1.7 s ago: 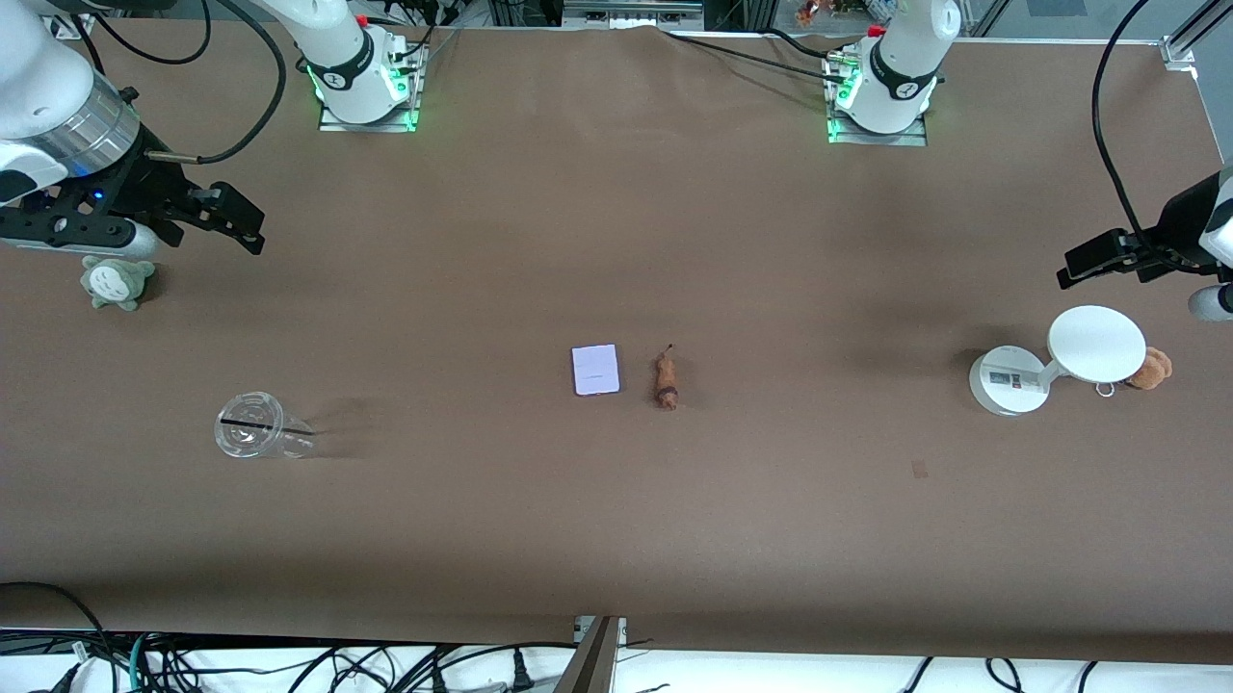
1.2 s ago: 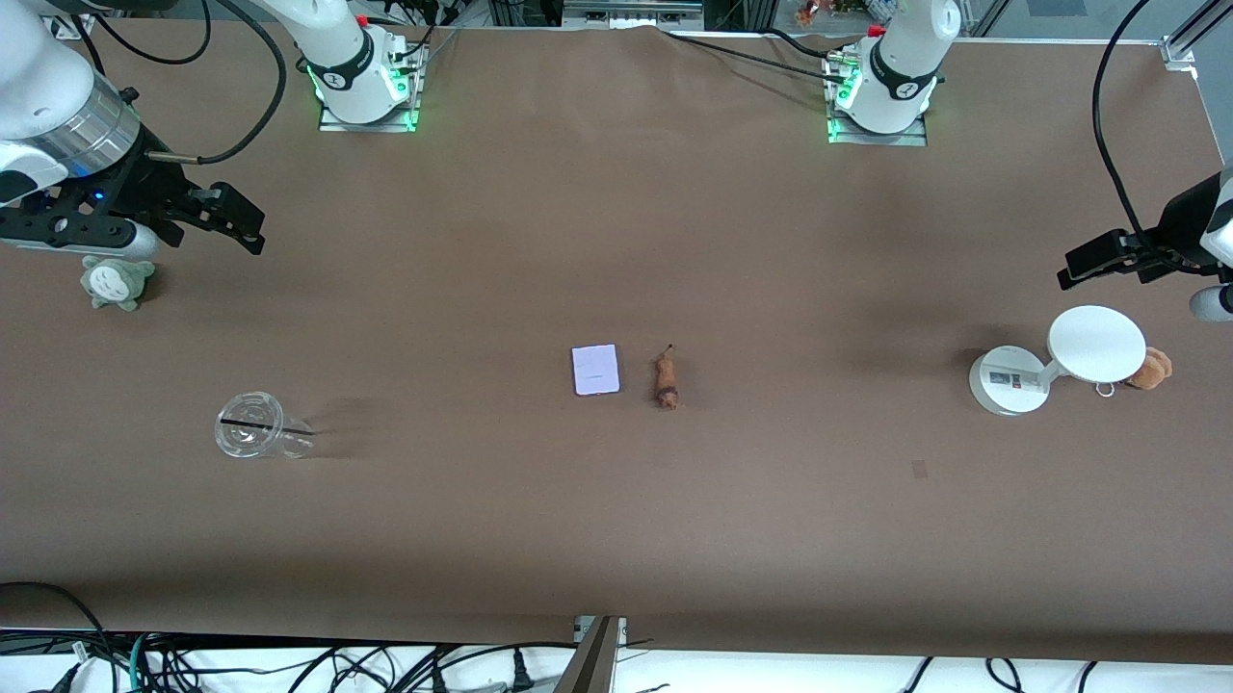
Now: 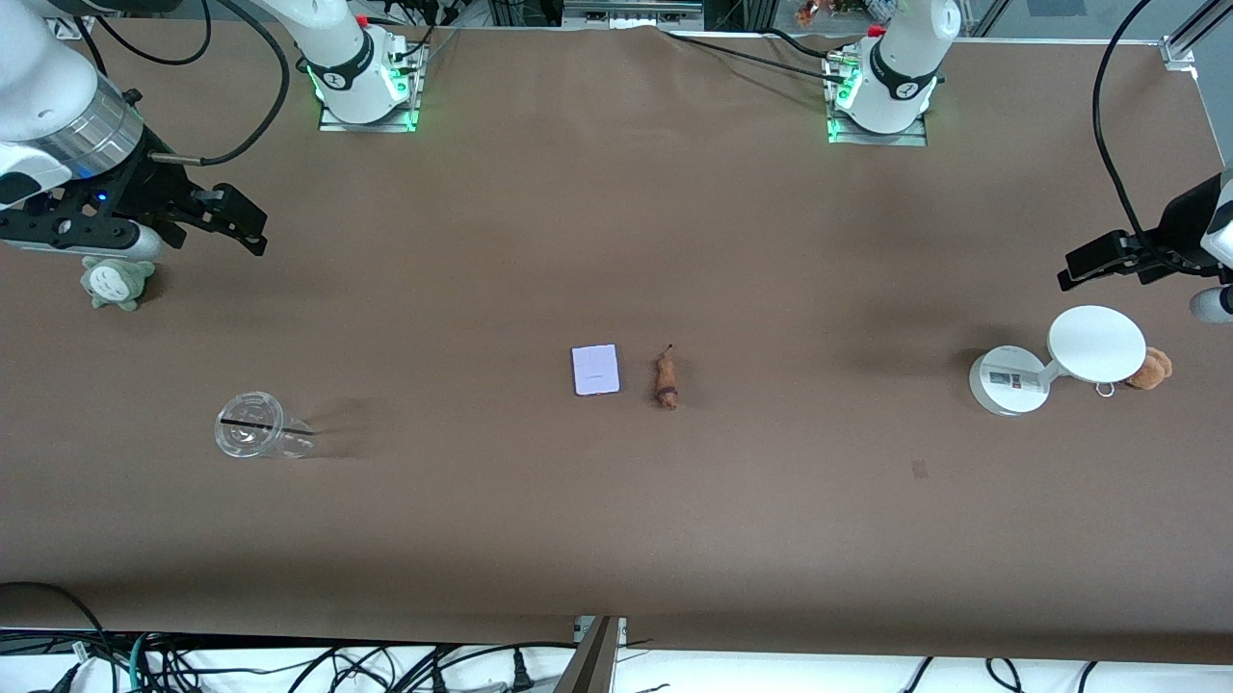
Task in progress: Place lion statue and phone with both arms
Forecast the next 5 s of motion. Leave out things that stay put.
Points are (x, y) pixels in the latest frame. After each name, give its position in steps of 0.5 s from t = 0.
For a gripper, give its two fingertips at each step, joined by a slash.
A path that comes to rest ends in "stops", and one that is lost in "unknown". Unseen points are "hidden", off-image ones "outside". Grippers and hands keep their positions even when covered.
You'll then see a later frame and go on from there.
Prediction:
robot's left gripper: (1063, 282)/(1136, 276) (1062, 283)/(1135, 276) (1063, 284)/(1136, 277) (1063, 284)/(1136, 277) (1052, 293)/(1123, 286) (934, 301)/(1005, 306) (825, 330)/(892, 328) (709, 366)/(769, 358) (650, 371)/(704, 363) (633, 372)/(683, 367) (639, 377)/(687, 374)
robot's right gripper: (185, 243)/(259, 250) (192, 246)/(266, 252) (203, 259)/(276, 265) (219, 268)/(292, 273) (235, 274)/(307, 278) (267, 281)/(337, 283) (266, 286)/(336, 288) (283, 297)/(350, 298) (313, 304)/(381, 300) stops

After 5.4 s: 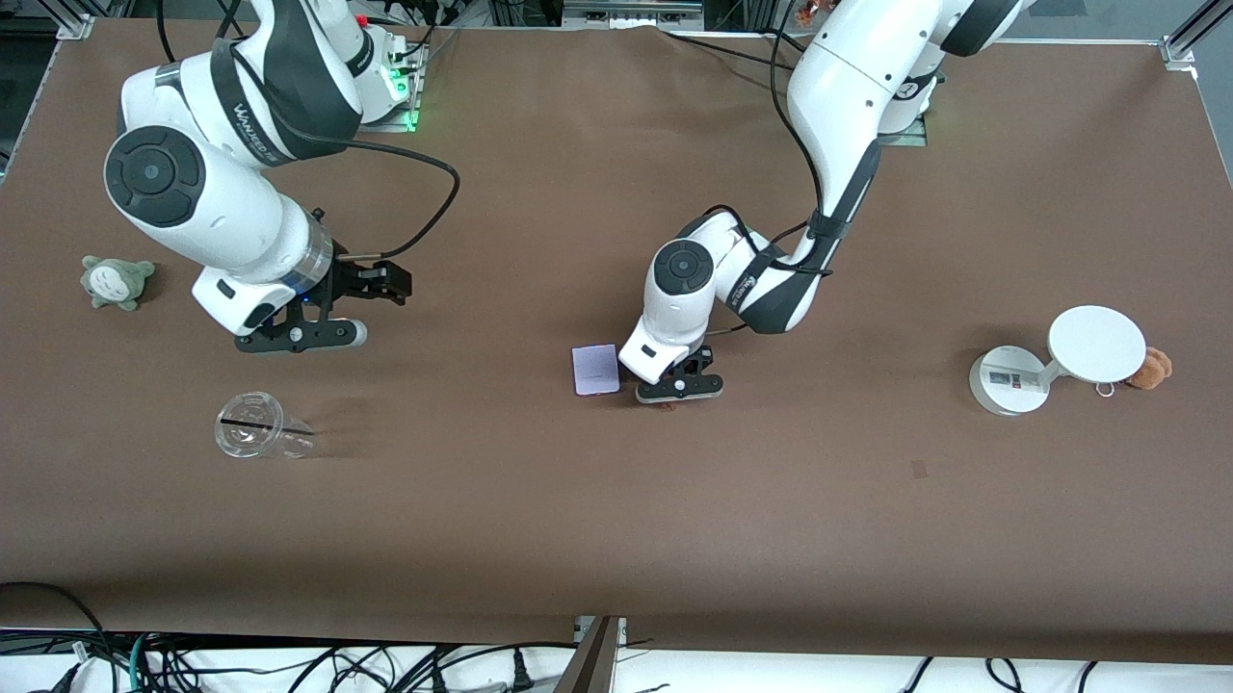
brown lion statue: hidden hidden hidden (929, 419) (942, 394) (944, 378) stops
lavender folded phone: (595, 370) (595, 370) (595, 370) (595, 370) (595, 370) hidden hidden hidden hidden (550, 388) (444, 405)
robot's left gripper: (653, 380)/(674, 378) (717, 418)/(736, 415) (843, 435)/(865, 434) (935, 419)/(955, 418) (926, 394)/(946, 393) (936, 378)/(955, 377) (928, 378)/(960, 376) (919, 380)/(974, 379) (957, 374)/(1022, 371) (996, 364)/(1066, 357) (1084, 319)/(1160, 304)
robot's right gripper: (331, 304)/(397, 299) (365, 313)/(430, 305) (470, 343)/(530, 340) (553, 372)/(606, 365) (560, 379)/(611, 375) (576, 373)/(626, 370) (570, 378)/(620, 374) (573, 375)/(622, 371) (572, 379)/(614, 377) (522, 398)/(566, 394) (410, 408)/(456, 406)

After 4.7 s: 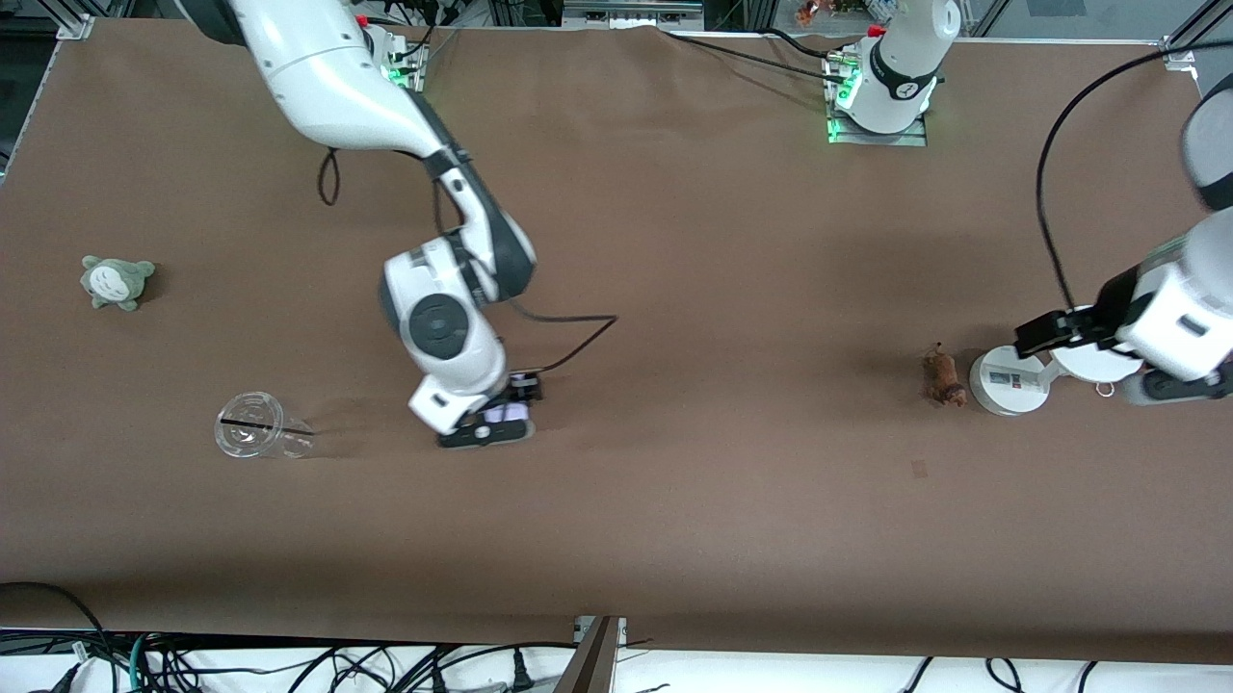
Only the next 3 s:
lavender folded phone: (505, 400) (400, 408) (395, 412) (391, 417) stops
robot's left gripper: (1020, 350)/(1093, 342) (1073, 283)/(1151, 270) (1042, 266)/(1117, 254) stops
robot's right gripper: (477, 407)/(523, 402) (378, 410)/(422, 409) (375, 414)/(418, 412) (364, 427)/(407, 424) (351, 424)/(403, 420) (300, 357)/(360, 354) (236, 273)/(305, 266)

